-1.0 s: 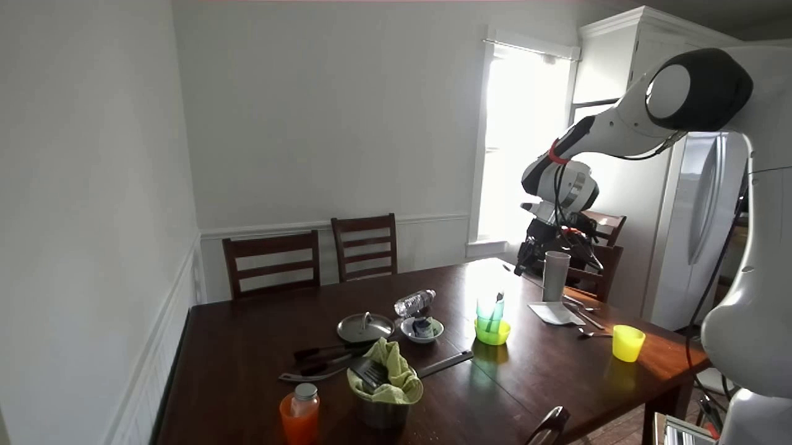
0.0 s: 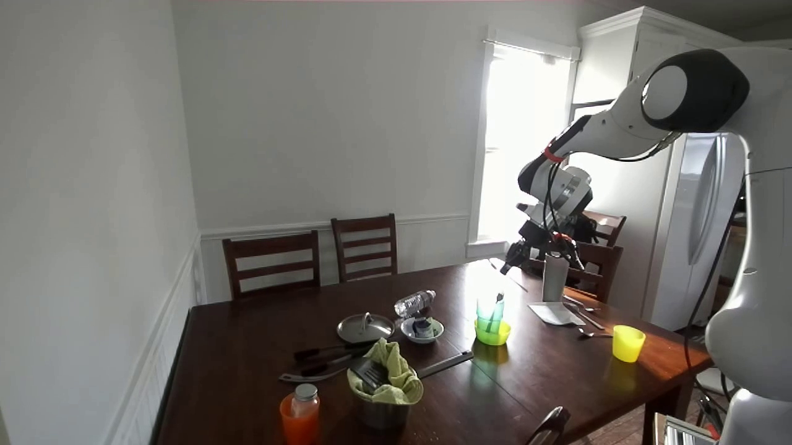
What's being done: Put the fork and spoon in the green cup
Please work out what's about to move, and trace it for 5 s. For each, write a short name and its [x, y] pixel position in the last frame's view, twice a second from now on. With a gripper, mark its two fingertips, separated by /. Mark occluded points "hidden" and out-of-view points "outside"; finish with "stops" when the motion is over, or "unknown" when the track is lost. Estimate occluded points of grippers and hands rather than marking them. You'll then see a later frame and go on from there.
metal fork: [501, 273] [493, 274] [485, 274] [483, 277] [484, 281] [486, 283] [488, 291] [490, 305] stops
gripper: [503, 274]/[503, 275] [493, 273]/[493, 274] [484, 275]/[484, 276] [482, 278]/[482, 278] [483, 282]/[483, 283] [484, 284]/[484, 285] [485, 286]/[485, 287] [486, 282]/[485, 288] [490, 272]/[488, 279] [498, 262]/[493, 269] [506, 260]/[499, 266]

